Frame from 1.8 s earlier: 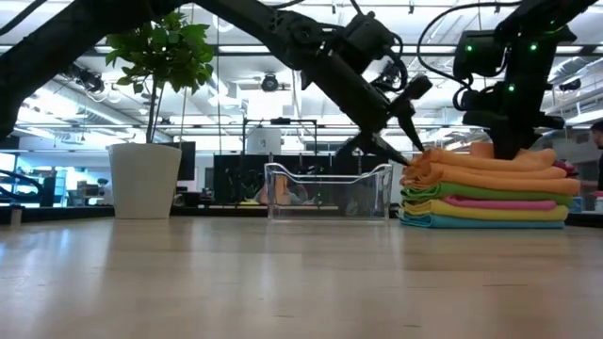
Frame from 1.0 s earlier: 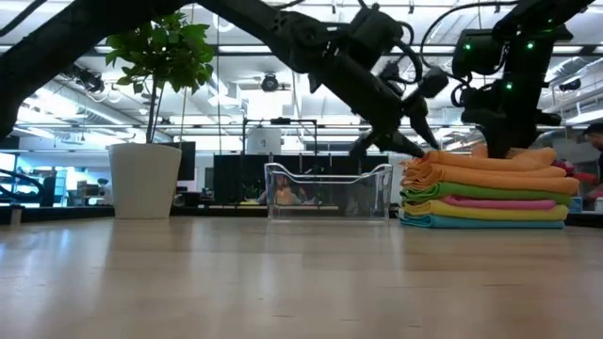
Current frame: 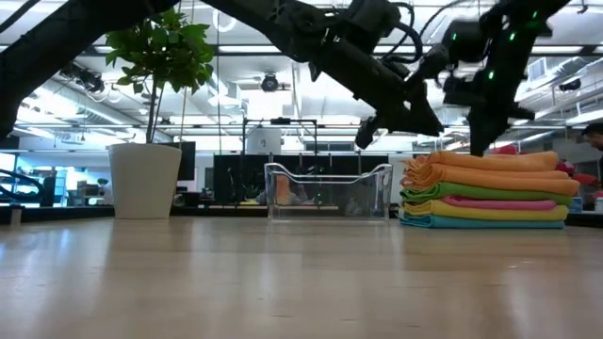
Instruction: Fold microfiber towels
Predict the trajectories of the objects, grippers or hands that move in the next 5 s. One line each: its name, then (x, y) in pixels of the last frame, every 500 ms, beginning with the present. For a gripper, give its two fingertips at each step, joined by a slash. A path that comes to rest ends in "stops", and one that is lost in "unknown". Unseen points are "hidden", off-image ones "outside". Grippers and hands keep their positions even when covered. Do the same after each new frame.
stack of folded colorful towels: (488, 190) (458, 188) (429, 187) (400, 185) (400, 185) (402, 185) (402, 185) (402, 185) (402, 185) (407, 186) (398, 185)
robot's left gripper: (435, 133)/(439, 130) (364, 127)/(365, 127) (245, 105)/(246, 105) (212, 125)/(213, 123) (305, 98)/(305, 96) (333, 162)/(333, 161) (299, 92)/(300, 91) (234, 149)/(257, 109) (255, 211)/(296, 152) (277, 238)/(322, 183) (245, 235)/(295, 192)
robot's right gripper: (473, 151)/(473, 151) (474, 212)/(474, 212) (446, 215)/(446, 215) (376, 168)/(376, 168) (409, 137)/(409, 137) (438, 182)/(438, 182) (451, 118)/(451, 118) (476, 132)/(501, 160) (458, 150)/(491, 192) (456, 150)/(488, 192) (461, 155)/(494, 196)

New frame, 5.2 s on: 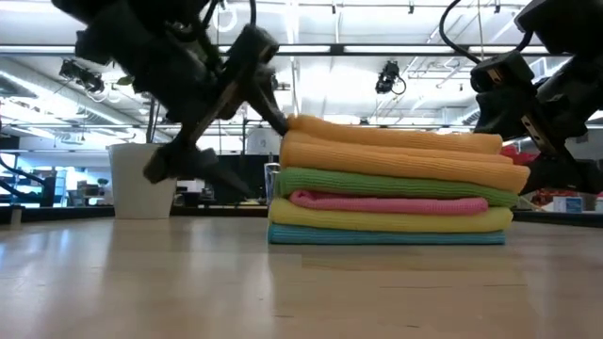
stack of folded colorful towels: (395, 185) (395, 185) (394, 186) (394, 188) (402, 189) (407, 189) (407, 190) (408, 191) (408, 191) stops
robot's left gripper: (250, 199)/(295, 154) (231, 173)/(273, 130) (269, 182)/(309, 137) (252, 223)/(300, 182) (269, 239)/(321, 196) (266, 239)/(319, 196) (265, 239)/(319, 197) (264, 240)/(318, 198) (264, 240)/(318, 198) (263, 243)/(318, 201) (293, 259)/(336, 221)
robot's right gripper: (463, 156)/(496, 197) (463, 157)/(496, 197) (462, 156)/(495, 197) (462, 158)/(495, 198) (459, 157)/(492, 198) (456, 116)/(482, 160) (458, 190)/(496, 224) (446, 160)/(477, 197) (457, 161)/(492, 201) (439, 201)/(477, 238) (431, 205)/(467, 241)

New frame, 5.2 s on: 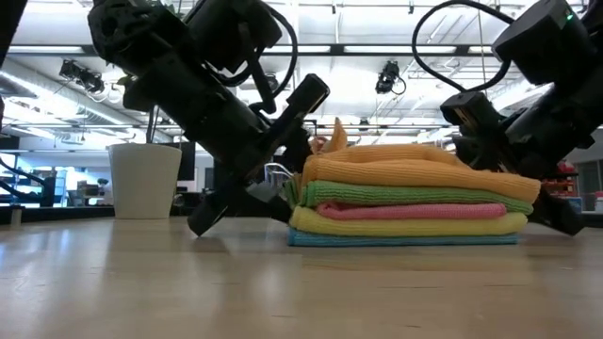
stack of folded colorful towels: (411, 197) (376, 158) (343, 130) (326, 131) (329, 157) (331, 164) (334, 174) (338, 184) (339, 188) stops
robot's left gripper: (298, 253)/(326, 230) (315, 196)/(323, 188) (308, 112)/(313, 105) (290, 123)/(294, 118) (296, 153)/(300, 149) (286, 155)/(304, 139) (287, 151)/(305, 133) (287, 146)/(305, 129) (287, 146)/(305, 129) (285, 148)/(304, 131) (281, 154)/(301, 138)
robot's right gripper: (437, 211)/(463, 238) (407, 162)/(410, 167) (361, 95)/(364, 99) (338, 126)/(341, 129) (347, 159)/(350, 160) (358, 166)/(361, 168) (356, 168)/(365, 171) (357, 150)/(376, 155) (358, 142)/(360, 143) (372, 170)/(372, 170) (367, 155)/(367, 155)

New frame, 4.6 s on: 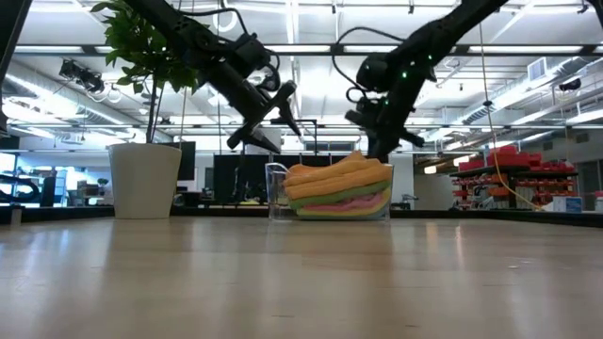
stack of folded colorful towels: (339, 189) (339, 189) (346, 190) (346, 191) (346, 192) (346, 192) (346, 192) (348, 192) (354, 192) stops
clear plastic bin: (329, 192) (329, 192) (338, 192) (338, 192) (338, 192) (338, 192) (339, 192) (340, 191) (347, 192) stops
robot's left gripper: (283, 150)/(302, 133) (283, 154)/(303, 137) (285, 146)/(305, 129) (281, 120)/(299, 100) (270, 76)/(285, 54) (265, 65)/(280, 42) (258, 39)/(272, 15) (254, 35)/(267, 10) (220, 6)/outside (174, 14)/outside (166, 74)/(164, 62)
robot's right gripper: (369, 166)/(369, 166) (371, 167)/(371, 167) (360, 153)/(360, 153) (368, 170)/(368, 170) (377, 146)/(377, 146) (375, 165)/(375, 165) (387, 154)/(387, 154) (395, 167)/(395, 167) (389, 77)/(389, 77) outside (414, 75)/(414, 75)

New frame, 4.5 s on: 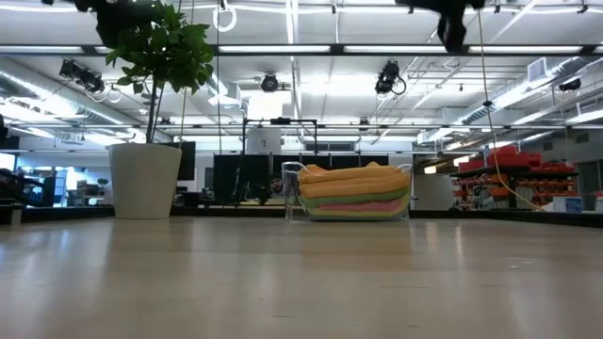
robot's left gripper: (174, 14)/outside (166, 74)/(164, 62) (161, 100)/(161, 98) (166, 115)/(166, 113) (167, 122)/(166, 120) stops
robot's right gripper: outside (414, 75)/(414, 75) (441, 87)/(441, 87) (462, 120)/(461, 120) stops

